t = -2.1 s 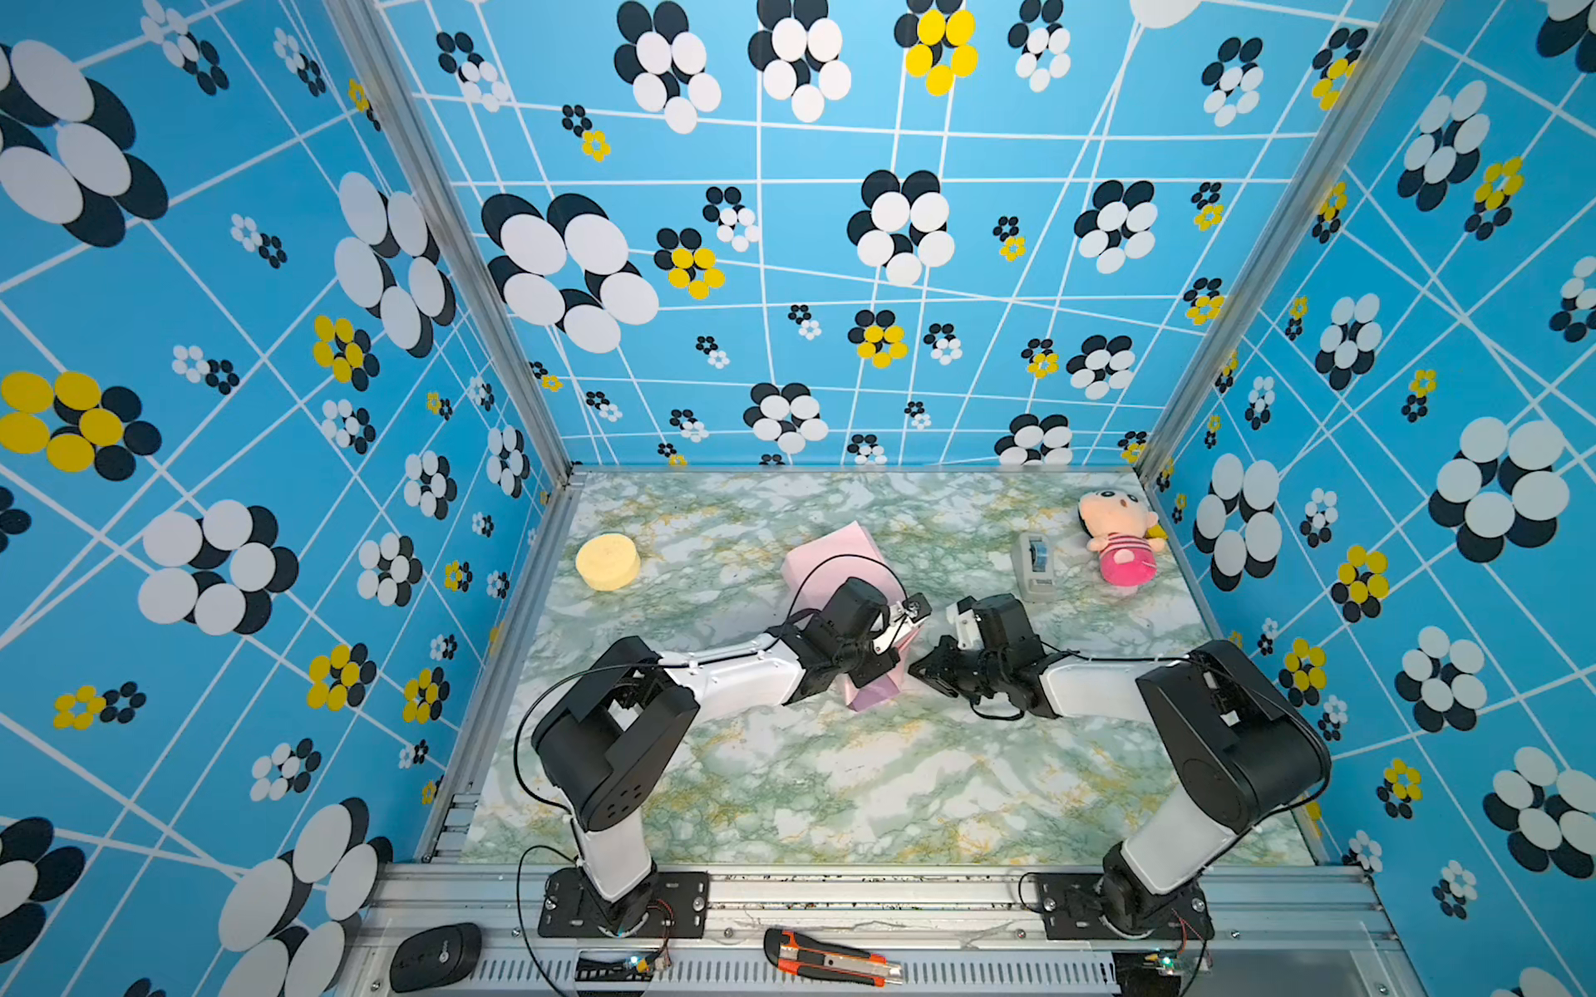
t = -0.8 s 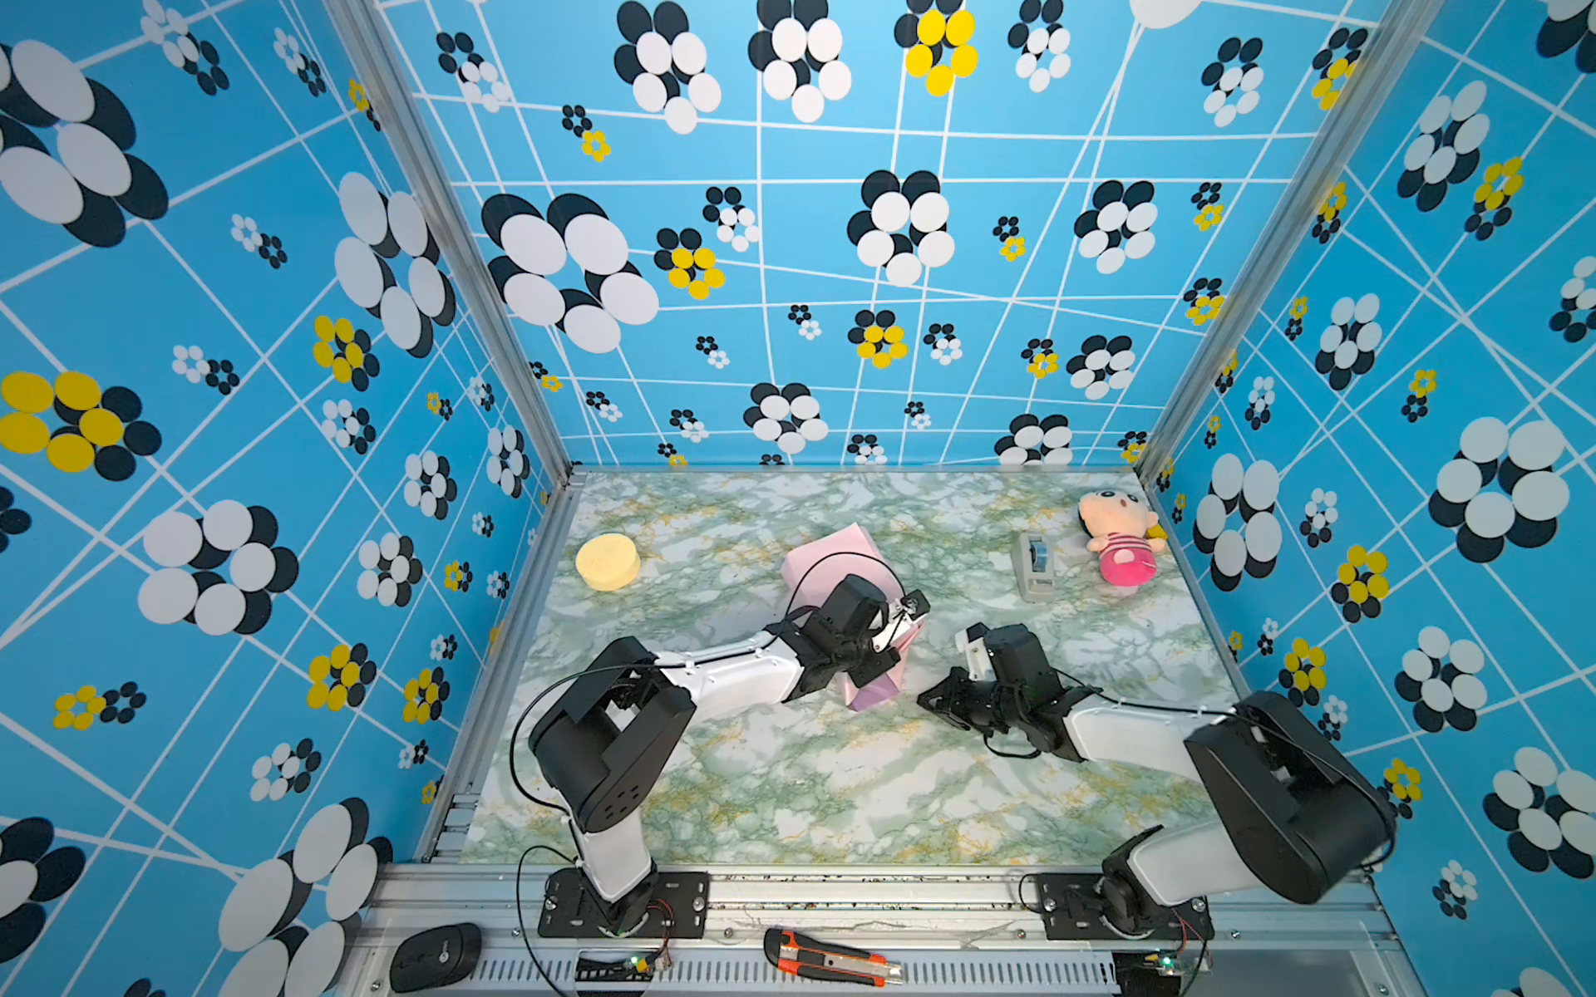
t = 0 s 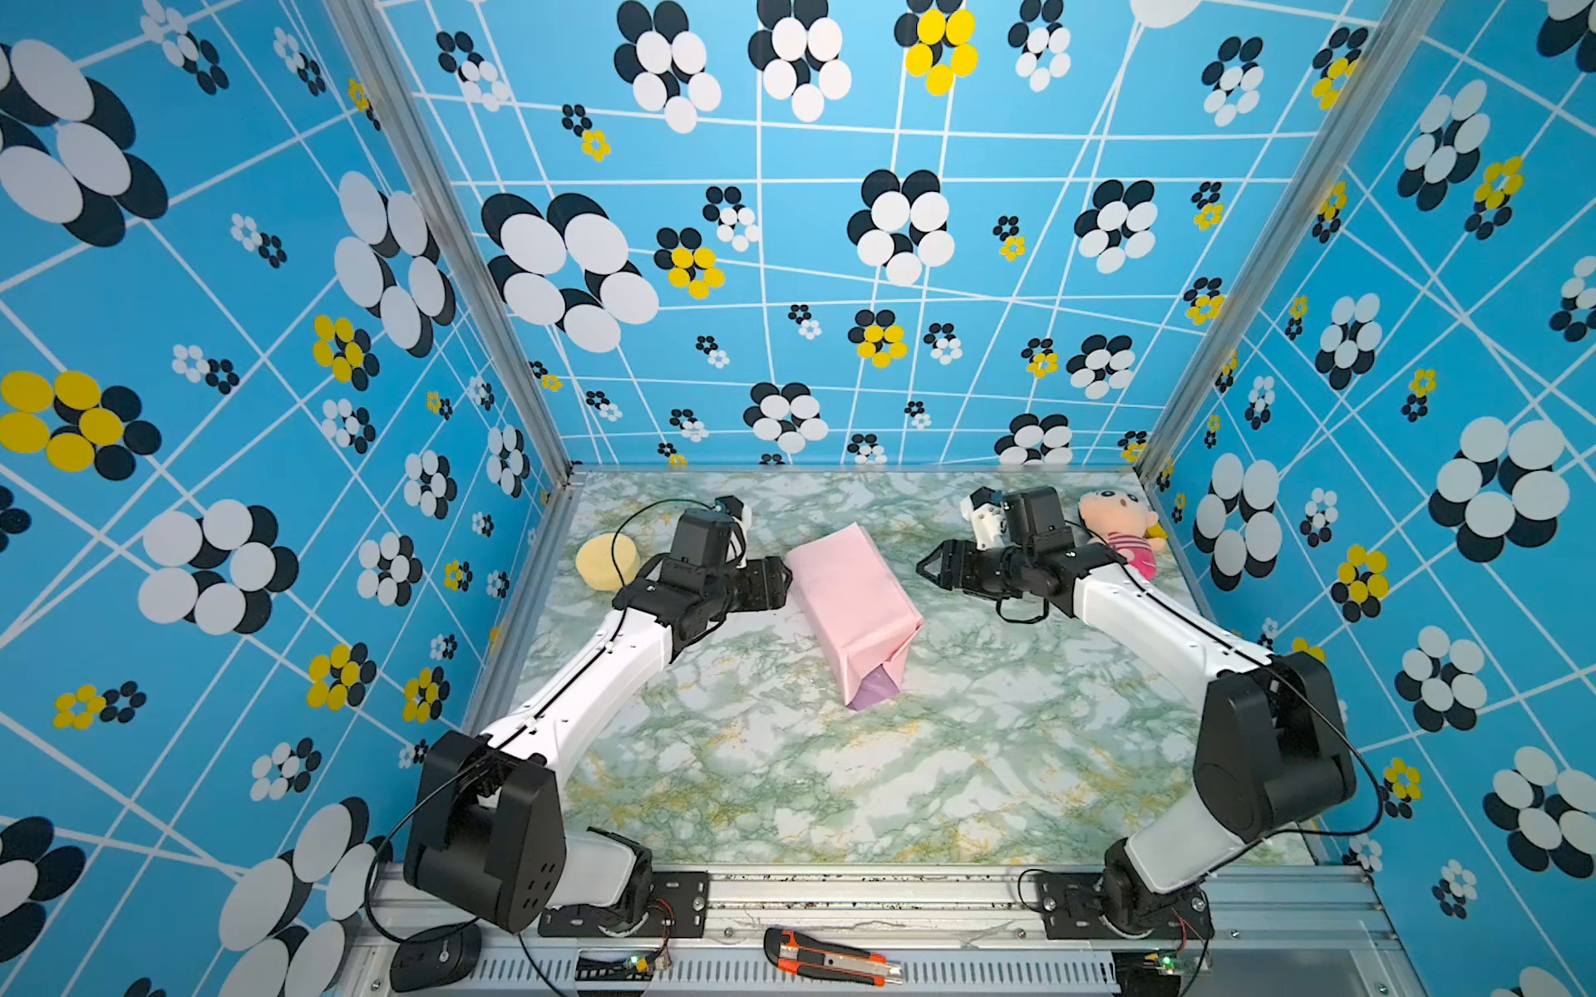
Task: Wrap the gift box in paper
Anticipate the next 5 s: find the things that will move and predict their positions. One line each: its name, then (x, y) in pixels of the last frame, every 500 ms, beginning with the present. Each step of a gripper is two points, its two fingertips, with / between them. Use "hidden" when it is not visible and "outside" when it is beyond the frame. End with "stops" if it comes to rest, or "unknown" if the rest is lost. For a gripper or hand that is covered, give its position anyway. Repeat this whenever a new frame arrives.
gift box in pink wrapping paper: (853, 613) (853, 613) (853, 613) (867, 616) (882, 619) stops
robot's left gripper: (750, 578)/(791, 575) (754, 598)/(791, 585) (762, 604)/(798, 591) (797, 597)/(830, 585) (851, 588)/(885, 582) (811, 602)/(845, 594) (799, 655)/(830, 652) (817, 658)/(844, 664) (844, 659)/(871, 668) (860, 674)/(885, 685) (853, 667)/(880, 679)
robot's right gripper: (919, 568)/(948, 576) (888, 553)/(916, 562) (879, 567)/(905, 577) (875, 596)/(898, 605) (902, 628)/(932, 641) (908, 618)/(934, 630) (919, 627)/(932, 633) stops

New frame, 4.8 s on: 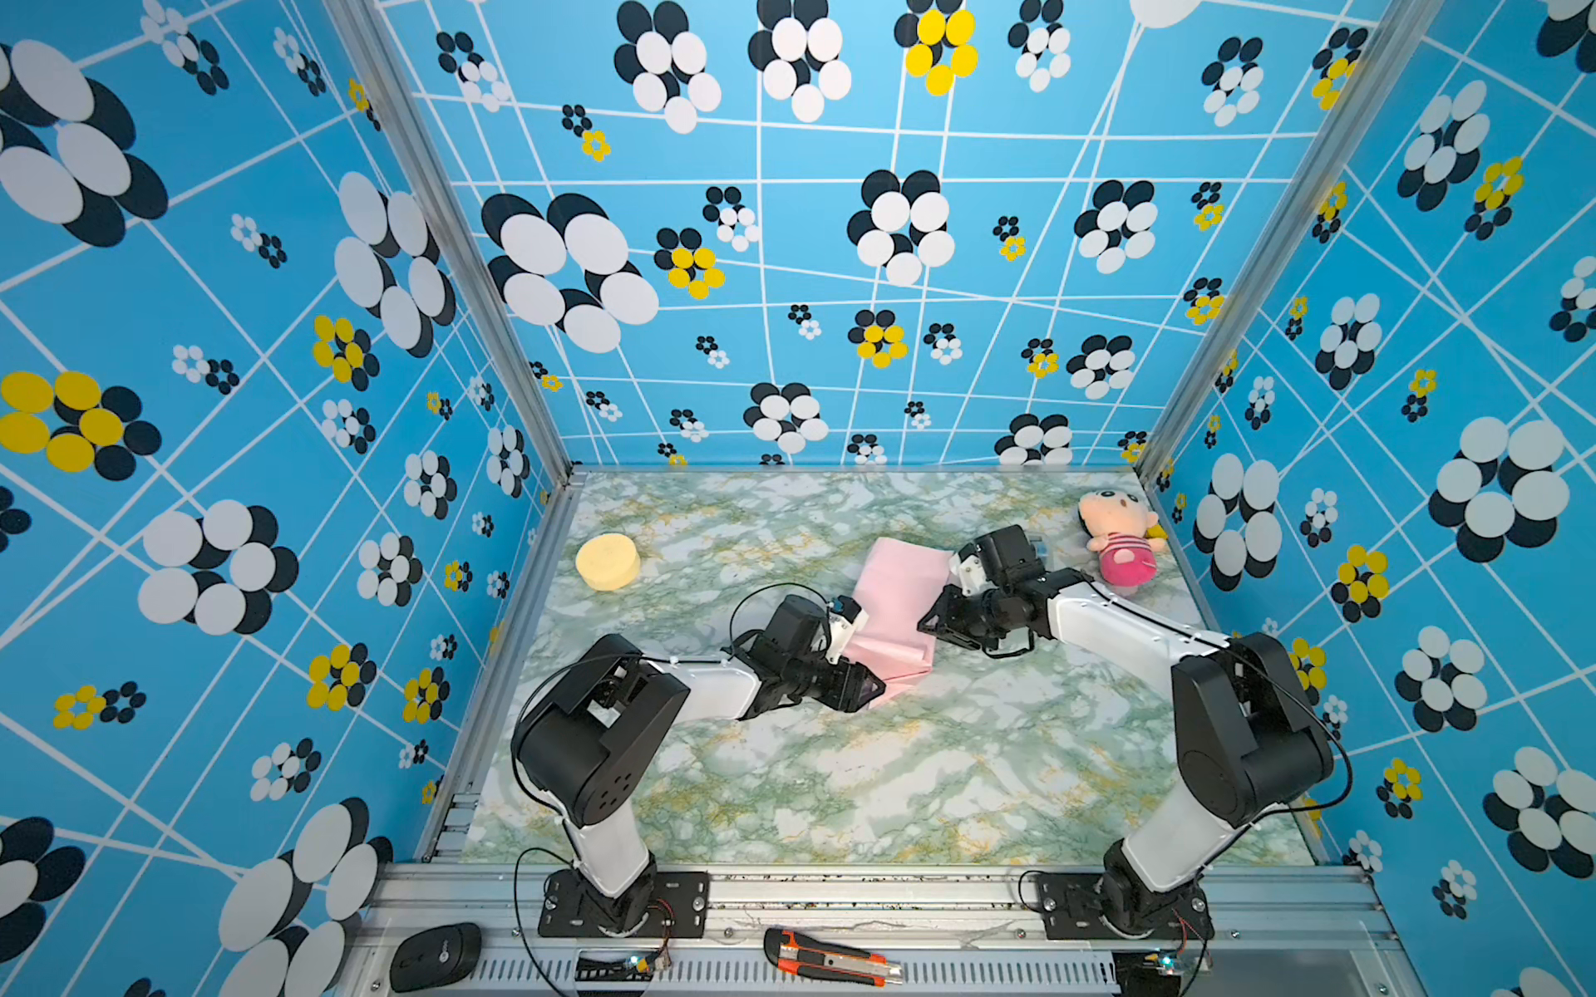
robot's left gripper: (860, 677)/(885, 688) (798, 641)/(831, 648) (811, 659)/(836, 664) (835, 656)/(836, 657) (833, 665)/(834, 666) (828, 669)/(829, 669) (797, 656)/(812, 660) (812, 671)/(813, 671) (848, 673)/(849, 673) (865, 664)/(866, 664) (824, 669)/(828, 670)

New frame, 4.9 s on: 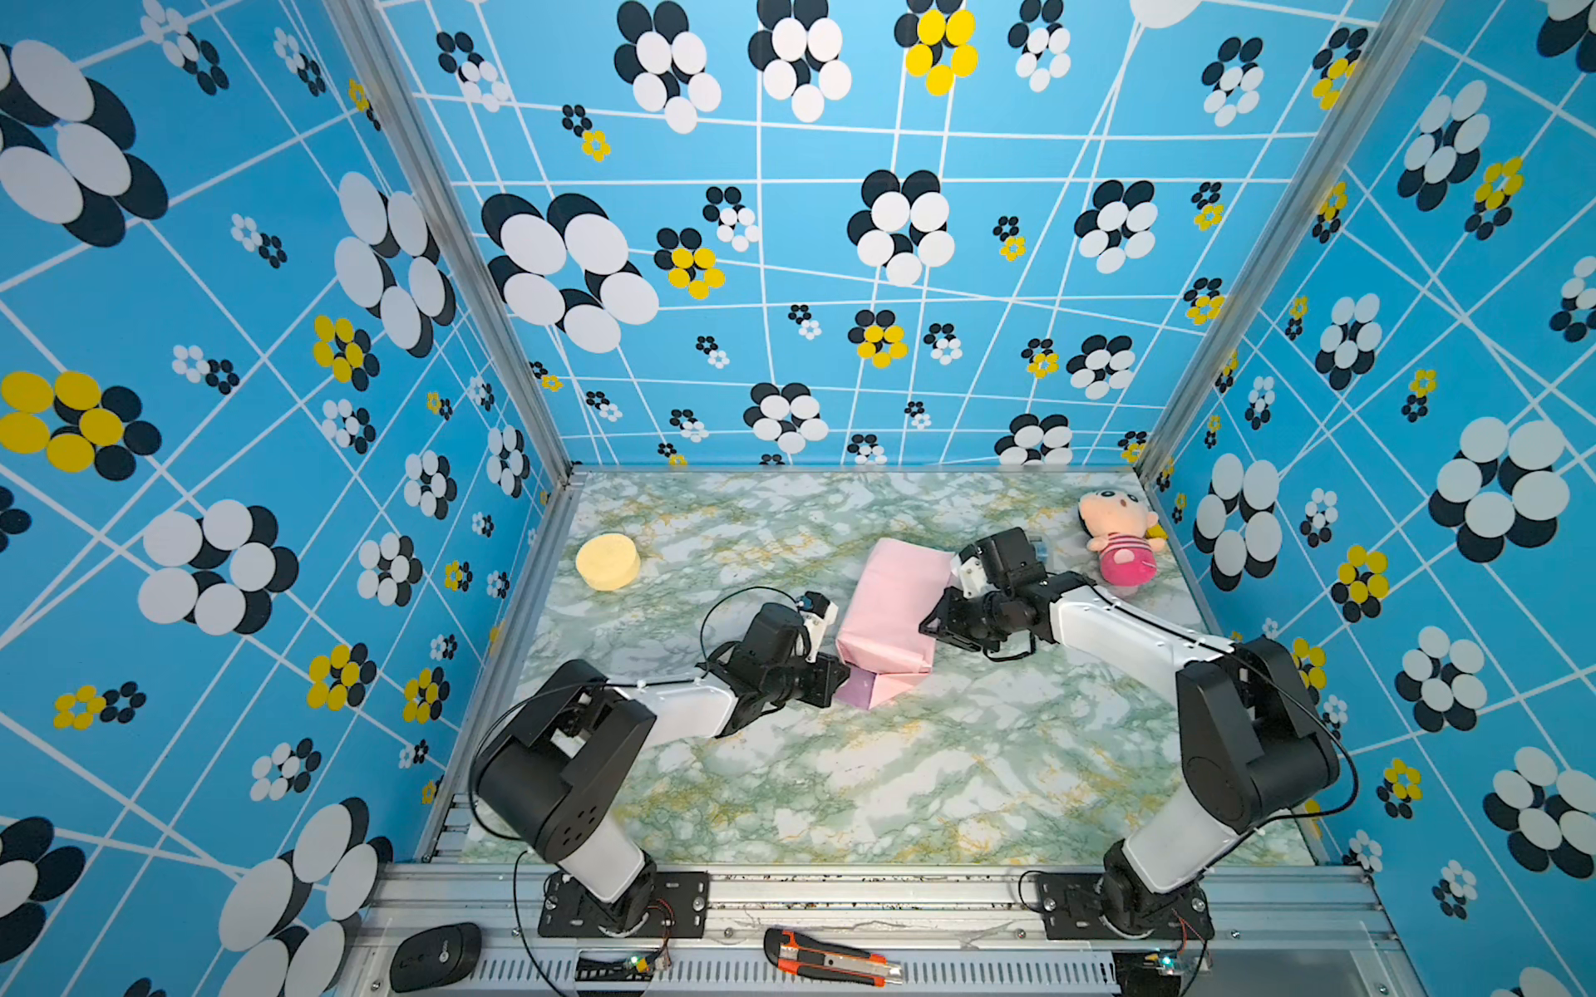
robot's left gripper: (845, 671)/(849, 672) (813, 672)/(816, 672) (842, 679)/(844, 679) (849, 675)/(851, 675) (847, 665)/(850, 666) (863, 667)/(866, 668) (850, 664)/(856, 666) (847, 662)/(853, 663) (855, 657)/(861, 658) stops
robot's right gripper: (921, 629)/(932, 634) (921, 630)/(932, 634) (921, 630)/(932, 635) (921, 630)/(932, 635) (922, 631)/(932, 635) (922, 632)/(933, 636) (924, 634)/(934, 638) (929, 629)/(948, 634) (866, 646)/(897, 611) (860, 656)/(875, 610) (860, 650)/(871, 605)

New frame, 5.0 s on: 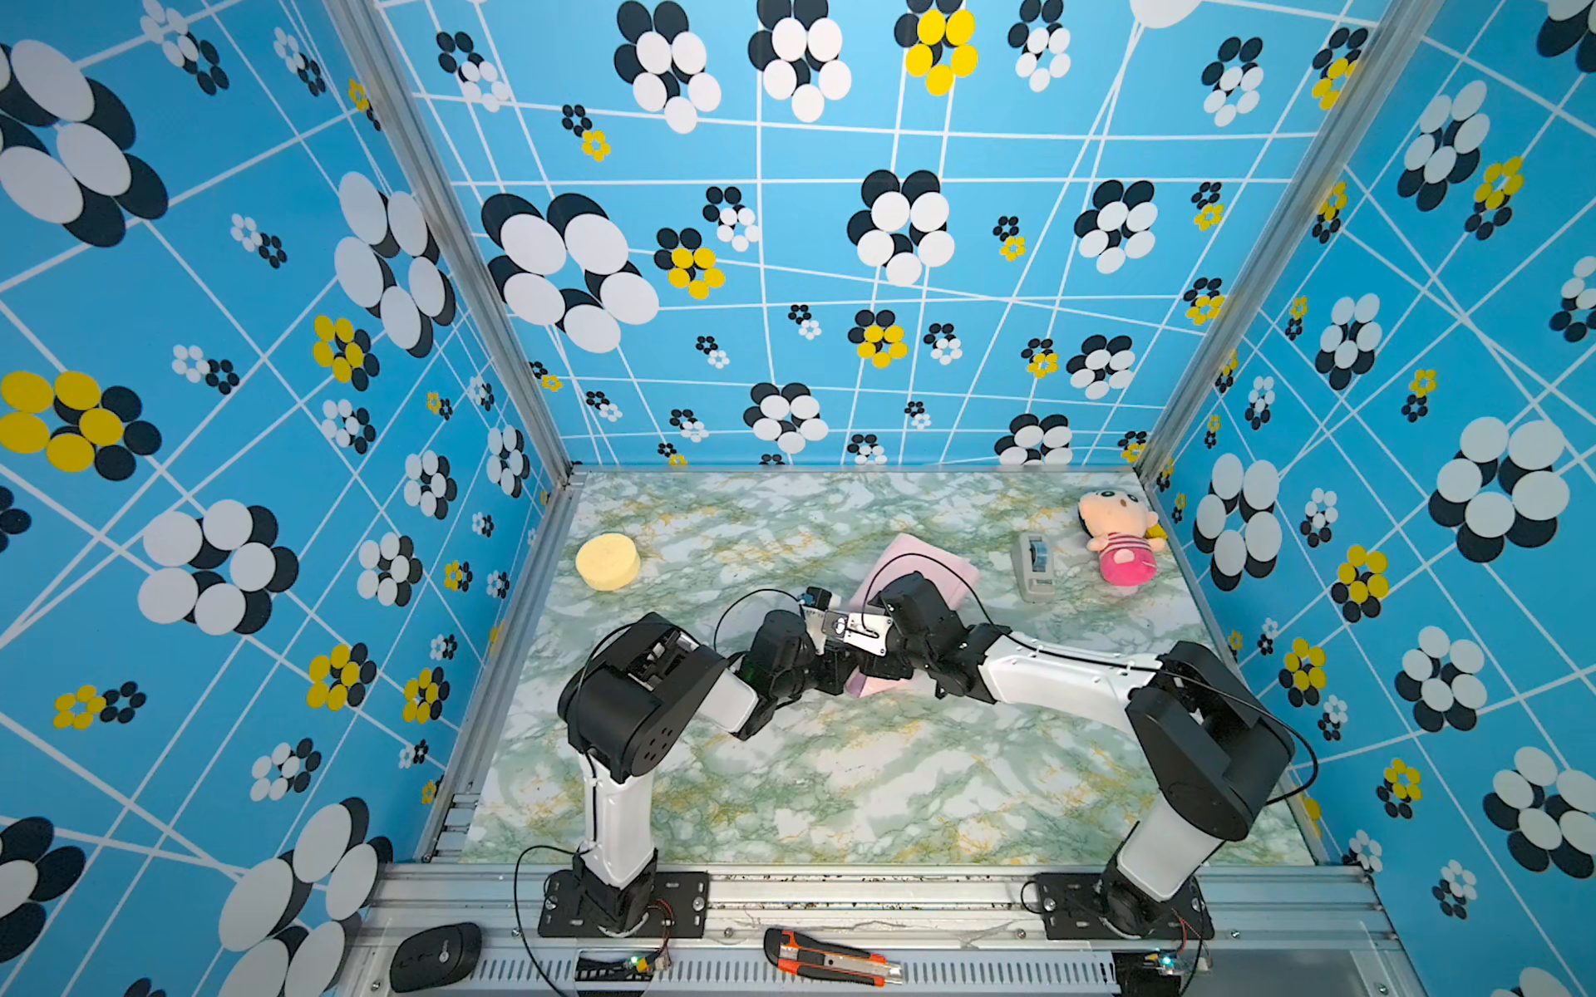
robot's left gripper: (859, 652)/(864, 654) (855, 649)/(861, 650) (835, 644)/(839, 644) (848, 641)/(849, 641) (846, 644)/(847, 644) (851, 652)/(852, 652) (855, 666)/(855, 666) (856, 678)/(857, 678) (856, 708)/(856, 708) (844, 686)/(845, 686) (851, 656)/(852, 656)

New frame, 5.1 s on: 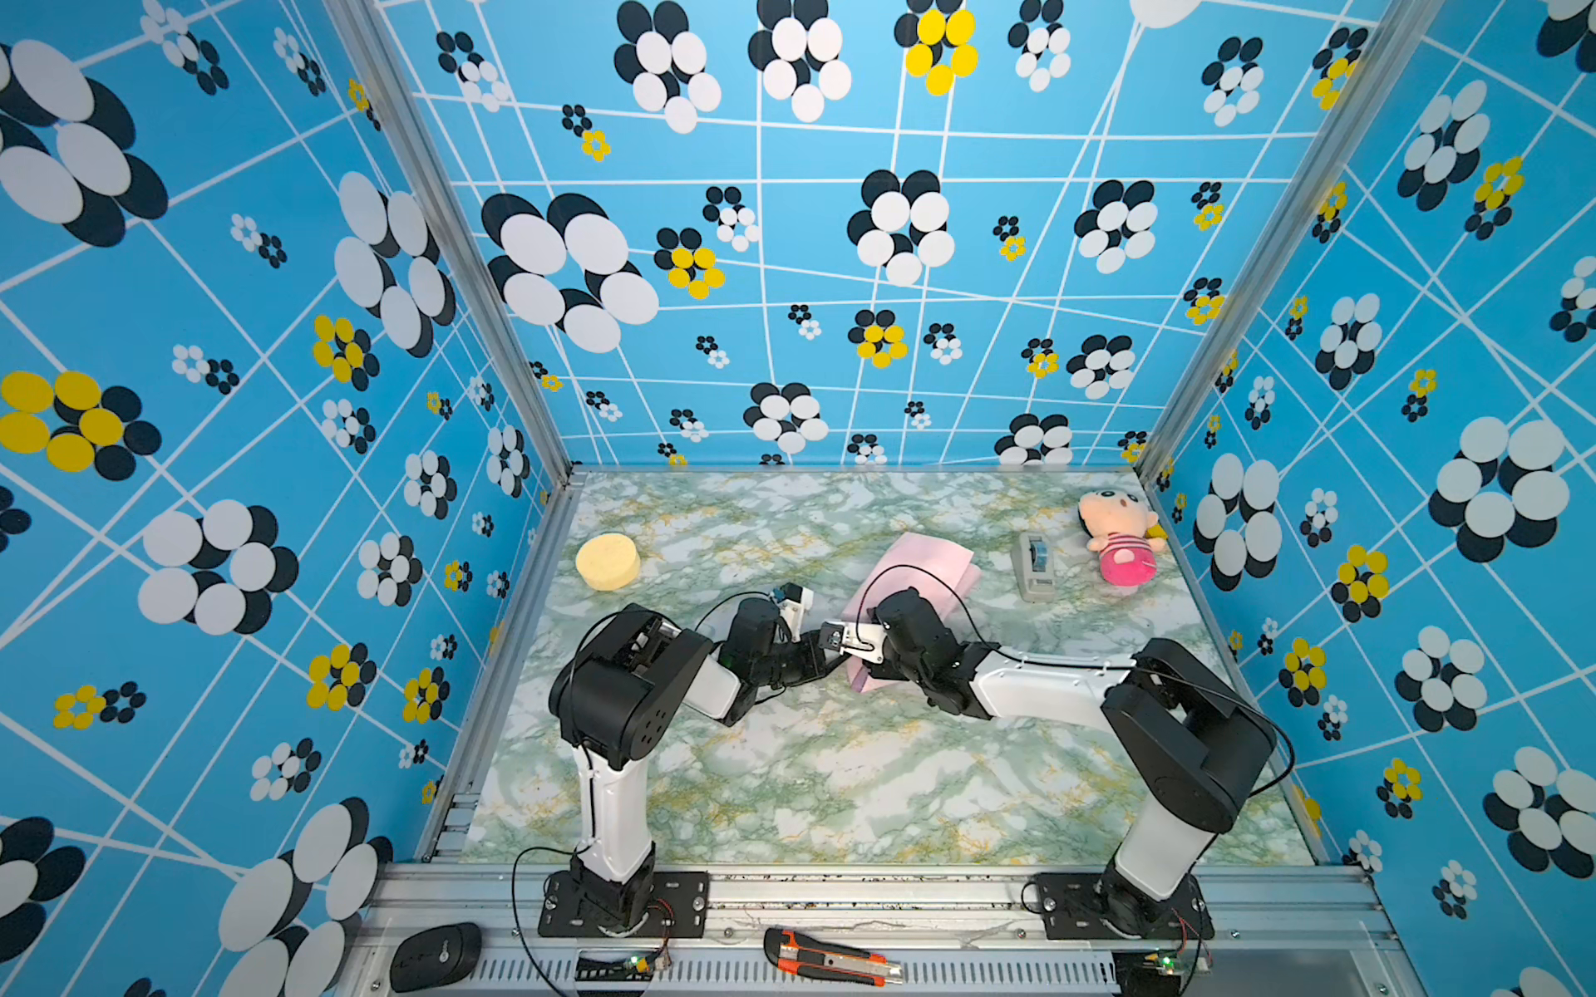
robot's left gripper: (850, 652)/(850, 652) (847, 654)/(848, 654) (838, 682)/(839, 682) (812, 612)/(834, 610) (838, 600)/(860, 596) (851, 614)/(871, 612) (872, 665)/(893, 663) (871, 637)/(895, 642) (891, 616)/(900, 618) stops
robot's right gripper: (865, 636)/(871, 612) (865, 637)/(871, 612) (865, 637)/(871, 612) (865, 635)/(876, 597) (948, 586)/(986, 585) (923, 608)/(948, 621) (905, 589)/(918, 594) (923, 561)/(947, 571) (961, 670)/(979, 690) (949, 682)/(966, 707) (944, 676)/(957, 701)

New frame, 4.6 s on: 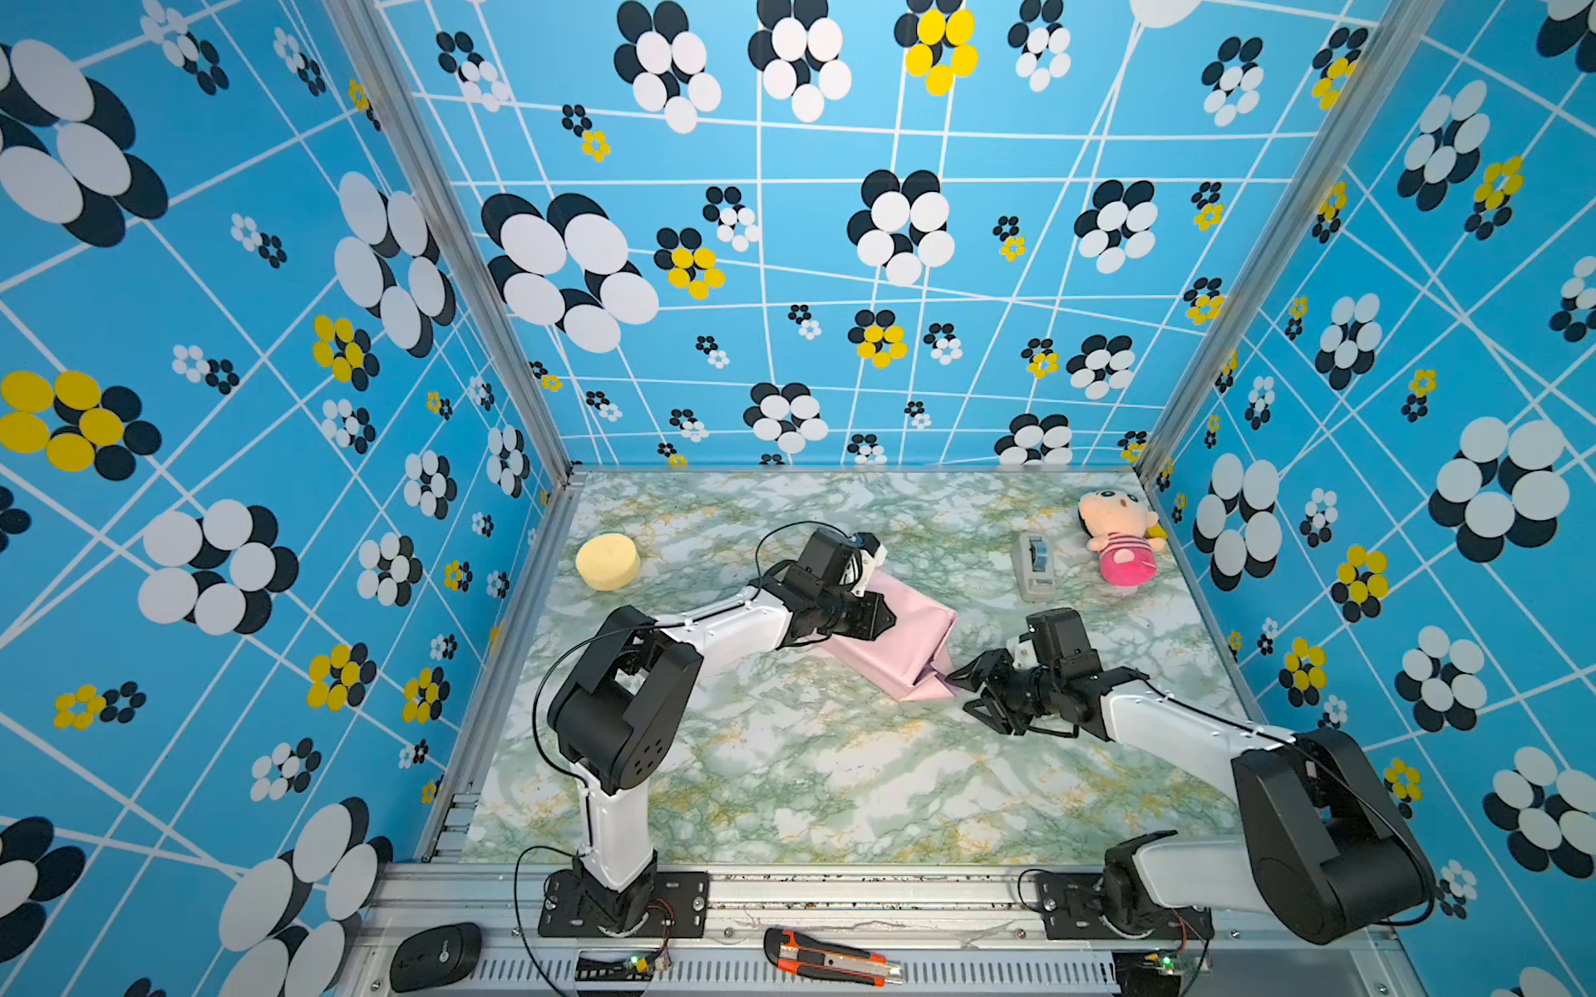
robot's left gripper: (887, 619)/(895, 621) (887, 618)/(896, 620) (887, 617)/(895, 618) (886, 617)/(894, 618) (886, 616)/(894, 618) (878, 607)/(902, 617) (909, 627)/(935, 690) (911, 632)/(928, 693) (909, 632)/(931, 679) (903, 639)/(925, 675) (895, 635)/(918, 665)
robot's right gripper: (947, 680)/(964, 706) (941, 673)/(953, 696) (939, 651)/(948, 675) (940, 644)/(949, 665) (942, 664)/(945, 670) (941, 667)/(941, 667) (938, 663)/(938, 663) (938, 662)/(938, 663) (937, 661)/(937, 661) (933, 650)/(936, 660) (955, 657)/(958, 667)

